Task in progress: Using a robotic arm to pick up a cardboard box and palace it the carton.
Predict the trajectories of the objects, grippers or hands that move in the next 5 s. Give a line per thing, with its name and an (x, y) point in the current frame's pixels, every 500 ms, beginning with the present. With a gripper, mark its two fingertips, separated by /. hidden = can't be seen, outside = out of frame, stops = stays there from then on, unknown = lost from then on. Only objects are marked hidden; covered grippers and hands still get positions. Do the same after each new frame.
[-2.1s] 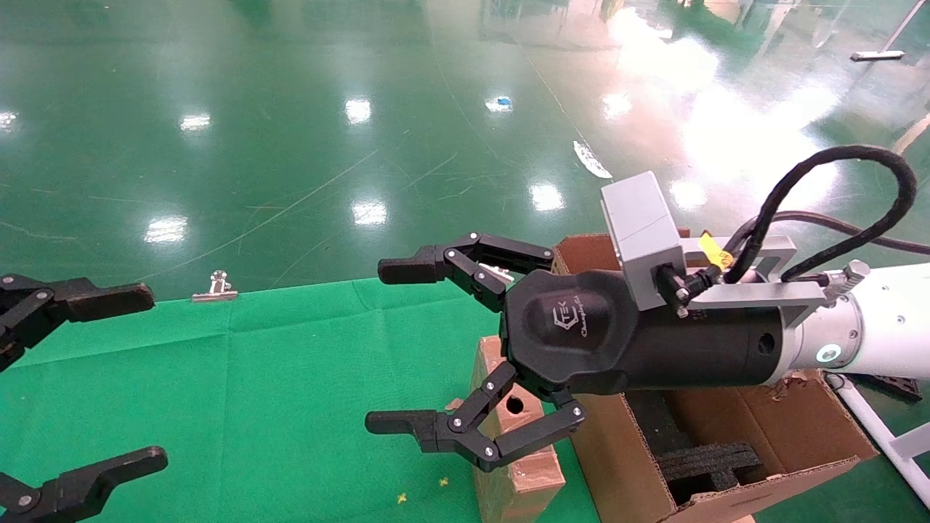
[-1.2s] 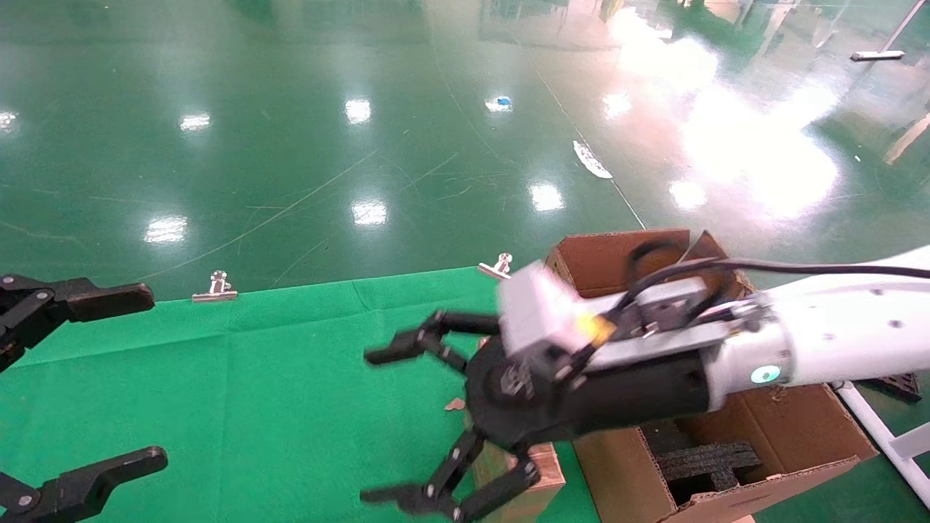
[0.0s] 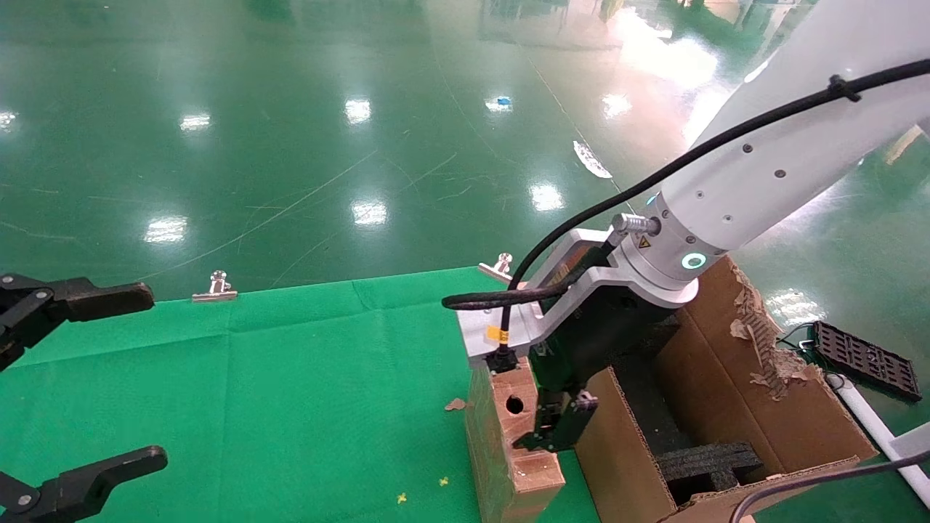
small cardboard box with hole: (511, 433) (511, 433) (511, 433) (513, 432) (521, 430) (525, 425) (516, 415) (562, 180) (725, 205) (750, 337) (743, 358)
robot's left gripper: outside/(33, 367) outside/(33, 367) outside/(33, 367) outside/(33, 367) outside/(33, 367) (47, 521)/(42, 372) (69, 484)/(64, 390) (80, 448)/(78, 415) (81, 435)/(80, 427) (81, 439)/(80, 423) (76, 467)/(71, 401)
robot's right gripper: (509, 447)/(486, 374) (542, 438)/(522, 368) (526, 430)/(543, 369) (502, 451)/(537, 405) (513, 455)/(545, 408) (527, 455)/(553, 415) (509, 408)/(524, 386) (563, 201)/(573, 193) (729, 230)/(740, 224) (759, 334)/(770, 331) (756, 359)/(766, 356)

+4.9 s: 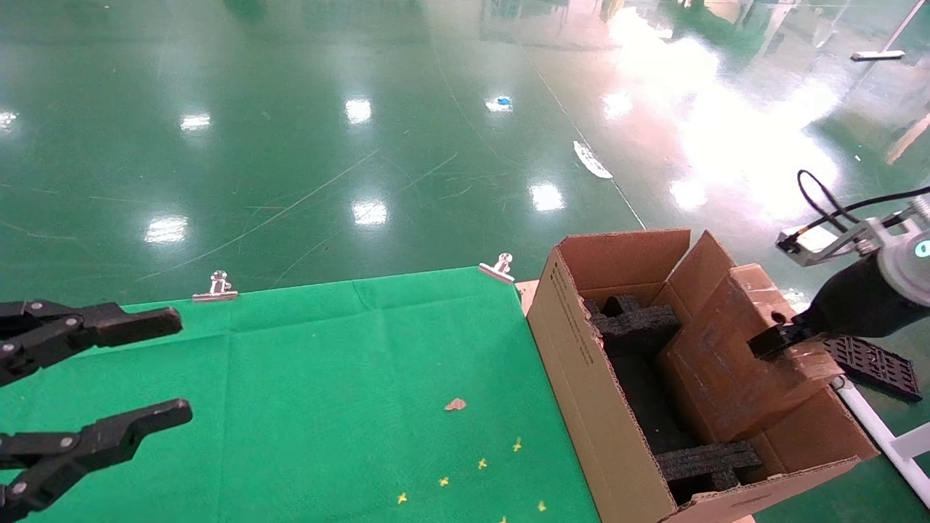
small cardboard box with hole: (745, 356) (725, 371) (703, 376) (704, 375) (694, 398) (680, 397) stops
robot's left gripper: (77, 462)/(73, 405) (59, 503)/(53, 380) outside/(36, 369) stops
robot's right gripper: (758, 356)/(769, 353) (729, 380)/(738, 377) (705, 386)/(713, 384) (706, 384)/(718, 380) (699, 377)/(725, 370) (681, 269)/(721, 256) (679, 173)/(726, 149) (592, 198)/(629, 166) (497, 252)/(524, 209) (427, 316)/(445, 250) (390, 399)/(397, 294)

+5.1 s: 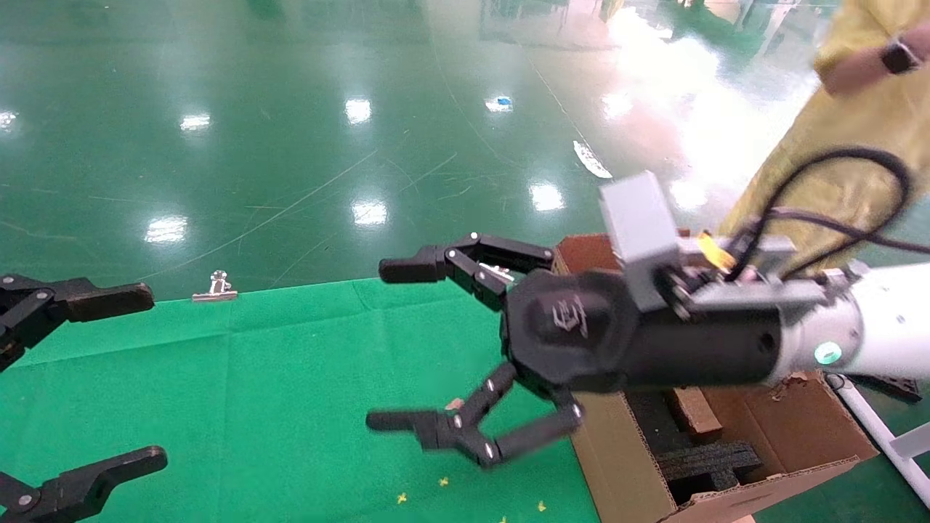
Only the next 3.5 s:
robot's right gripper: (389, 410)/(395, 300) (387, 434)/(390, 311) (387, 427)/(391, 307) stops

